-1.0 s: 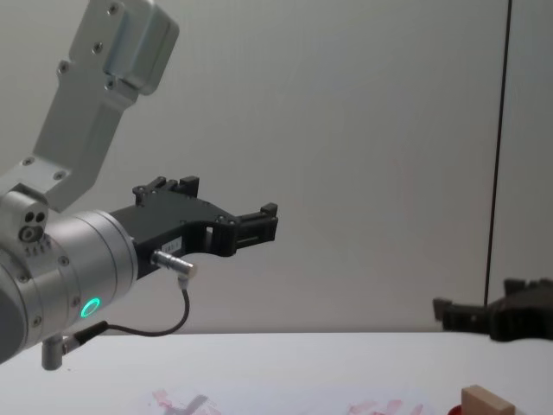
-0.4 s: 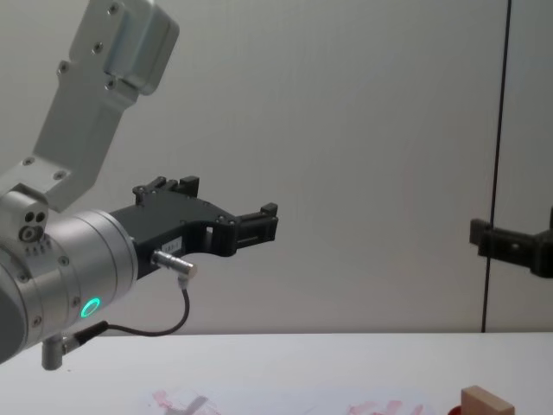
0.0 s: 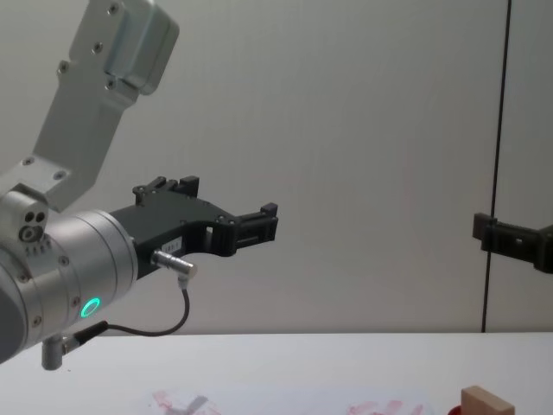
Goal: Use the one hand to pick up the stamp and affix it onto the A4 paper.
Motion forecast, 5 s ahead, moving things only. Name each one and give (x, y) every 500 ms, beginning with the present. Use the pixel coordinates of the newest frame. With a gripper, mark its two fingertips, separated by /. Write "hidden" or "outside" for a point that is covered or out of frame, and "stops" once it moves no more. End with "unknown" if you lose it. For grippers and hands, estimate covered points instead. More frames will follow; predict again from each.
wooden block stamp: (487, 413) (487, 413) (487, 413) (487, 413) (487, 413) (487, 413) (487, 413) (485, 410) (478, 399) (424, 328) (352, 307)
robot's right gripper: (480, 229)/outside (480, 229)/outside (485, 243)/outside (524, 323)/outside (520, 387)/outside (470, 407)/(540, 380) outside/(506, 390) (450, 413)/(481, 399) (453, 394)/(468, 388) (393, 297)/(409, 293) (323, 301)/(339, 297)

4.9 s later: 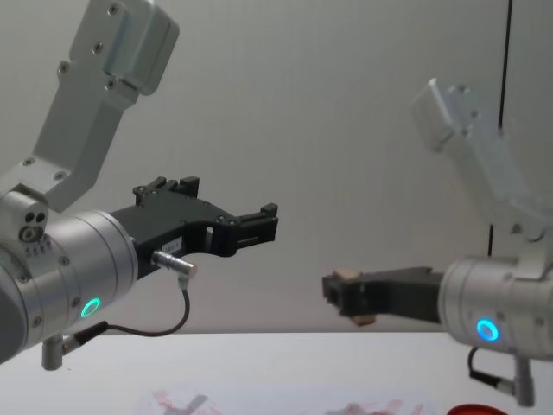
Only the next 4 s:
wooden block stamp: (353, 297) (341, 366) (343, 413) (345, 413) (346, 389) (380, 340) (464, 312) (509, 346) (505, 385)
robot's right gripper: (329, 291)/(345, 288) (317, 361)/(333, 356) (321, 413)/(336, 406) outside outside (343, 295)/(359, 292) (438, 295)/(454, 292) (481, 340)/(497, 335) (480, 380)/(496, 375)

